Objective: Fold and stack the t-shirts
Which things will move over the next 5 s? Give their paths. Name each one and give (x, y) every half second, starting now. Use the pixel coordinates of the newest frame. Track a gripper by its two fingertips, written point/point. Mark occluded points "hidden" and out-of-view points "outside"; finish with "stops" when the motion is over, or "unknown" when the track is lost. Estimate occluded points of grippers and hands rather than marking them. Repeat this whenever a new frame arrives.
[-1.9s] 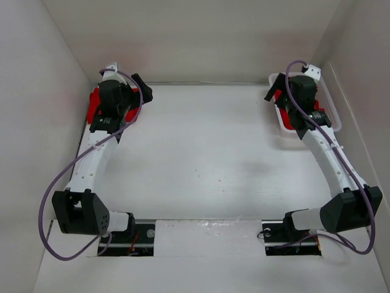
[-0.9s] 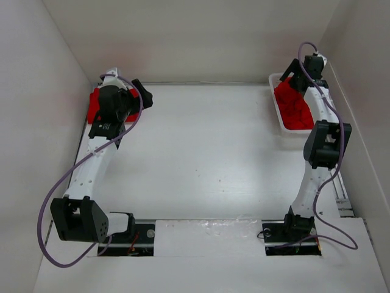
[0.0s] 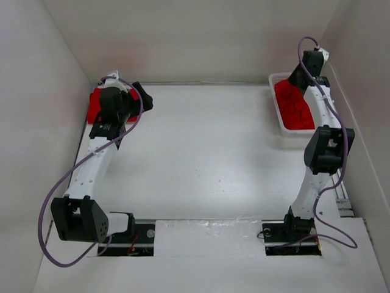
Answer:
red t-shirt: (297, 107) (284, 92) (255, 76) (216, 101) (216, 153) (216, 153) (216, 153) (216, 153) (216, 153) (216, 153) (212, 153)
robot's left gripper: (130, 105)/(151, 98) (133, 105)/(153, 98) (132, 105)/(152, 97) (129, 115)/(148, 104) (136, 137)/(154, 127) (155, 144)/(174, 136) (177, 138)/(196, 132) (181, 145)/(198, 138) (190, 150)/(197, 147) (193, 149)/(194, 149) (189, 140)/(190, 140)
robot's right gripper: (293, 79)/(293, 79) (279, 52)/(279, 52) (256, 18)/(256, 18) (227, 53)/(227, 53) (203, 141)/(222, 137) (226, 135)/(245, 137) (241, 155)/(261, 158) (240, 161)/(260, 165) (241, 164)/(261, 168) (235, 173)/(254, 175) (220, 183)/(238, 182)

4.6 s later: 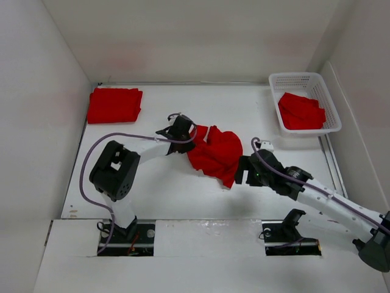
red t-shirt: (216, 153) (212, 153) (207, 152) (215, 140) (221, 125) (213, 139) (205, 155) (202, 156) stops
robot's left gripper: (192, 148)/(193, 147) (188, 140)/(189, 140) (180, 143)/(181, 142) (164, 117)/(165, 117) (119, 93)/(121, 93) (107, 90)/(108, 89) (141, 128)/(149, 123) (146, 109)/(165, 100) (217, 153)/(240, 160) (212, 199)/(233, 204) (210, 208)/(230, 211)
robot's right gripper: (234, 176)/(253, 178) (219, 182)/(236, 182) (229, 175)/(229, 175) (272, 129)/(272, 129) (339, 107)/(339, 107) (332, 108)/(332, 108) (263, 133)/(267, 134) (251, 120)/(271, 125) (271, 129)/(290, 139) (272, 134)/(291, 144) (270, 136)/(289, 146)

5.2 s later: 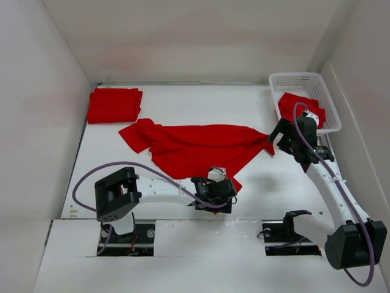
red t-shirt: (202, 156) (200, 153) (199, 150) (198, 150) (198, 150) (197, 150) (200, 145) (231, 130) (216, 132) (223, 149) (223, 156)
robot's left gripper: (208, 208)/(227, 210) (218, 208)/(219, 208) (203, 186)/(204, 186) (200, 182)/(201, 182) (202, 182)/(203, 182) (204, 180)/(204, 180) (198, 153)/(199, 153) (132, 104)/(133, 103) (74, 63)/(74, 62) (55, 60)/(55, 60) (102, 63)/(103, 62)
robot's right gripper: (270, 136)/(288, 147) (270, 136)/(288, 147) (267, 142)/(286, 151) (263, 150)/(282, 157) (261, 147)/(278, 153) (266, 149)/(266, 149) (276, 132)/(276, 132) (308, 92)/(308, 92) (370, 78)/(370, 78) outside (331, 101)/(331, 101)

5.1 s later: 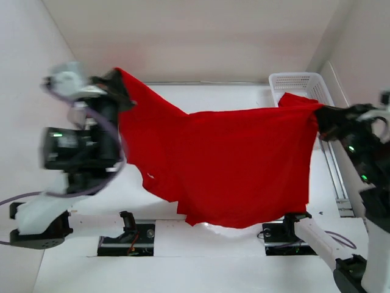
red t-shirt: (223, 157) (219, 148) (220, 141) (221, 136) (223, 133) (206, 107) (205, 196) (205, 188) (197, 149) stops
robot's left gripper: (117, 69)/(118, 68) (153, 83)/(154, 83) (187, 82)/(188, 82) (173, 51)/(174, 51) (172, 55)/(173, 55) (40, 47)/(41, 47) (26, 77)/(28, 78) (156, 74)/(157, 74) (161, 78)/(161, 78) (162, 78)/(162, 78) (158, 84)/(159, 84)
robot's right gripper: (316, 101)/(316, 101) (284, 101)/(284, 101) (282, 100)/(282, 100) (288, 104)/(288, 104) (298, 92)/(298, 92) (372, 106)/(372, 106) (385, 145)/(385, 145) (271, 113)/(271, 113) (249, 101)/(249, 101) (253, 89)/(253, 89) (257, 94)/(257, 94)

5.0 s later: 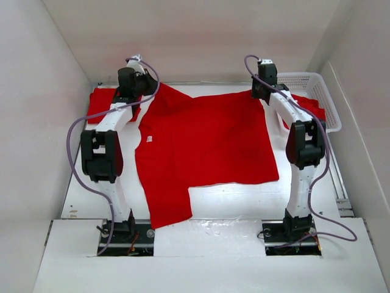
red t-shirt: (197, 146) (197, 152) (197, 157) (197, 160) (197, 160) (197, 161) (197, 161) (197, 161) (197, 161) (197, 157) (197, 150)
robot's left gripper: (158, 83)/(159, 83) (157, 105)/(157, 104) (152, 127)/(152, 127) (153, 142)/(153, 141) (155, 134)/(155, 134) (151, 157)/(154, 155) (135, 154)/(150, 139) (139, 139)/(155, 126) (157, 127)/(174, 117) (154, 122)/(170, 113) (153, 117)/(168, 107)
robot's right gripper: (256, 93)/(256, 93) (261, 98)/(261, 98) (266, 107)/(266, 107) (262, 118)/(262, 118) (264, 124)/(264, 124) (264, 125)/(267, 125) (256, 129)/(273, 130) (256, 122)/(275, 123) (241, 119)/(251, 119) (253, 121)/(261, 122) (254, 115)/(262, 116)

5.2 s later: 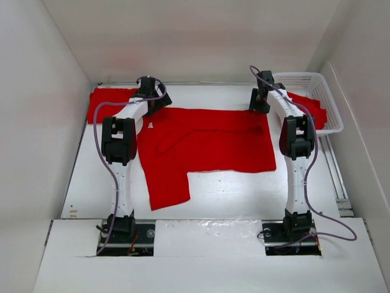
robot's left gripper: (154, 112)/(169, 104) (158, 103)/(174, 95) (162, 111)/(179, 104) (158, 119)/(176, 112) (153, 120)/(171, 112) (157, 163)/(176, 153) (157, 198)/(172, 183) (157, 199)/(173, 188) (162, 201)/(177, 193) (164, 200)/(175, 194) (168, 199)/(169, 198)
robot's right gripper: (253, 112)/(262, 113) (243, 107)/(262, 108) (240, 123)/(258, 126) (241, 127)/(259, 130) (245, 118)/(264, 121) (248, 139)/(268, 145) (258, 146)/(277, 155) (261, 147)/(280, 158) (264, 150)/(282, 161) (267, 151)/(286, 162) (269, 154)/(287, 165)

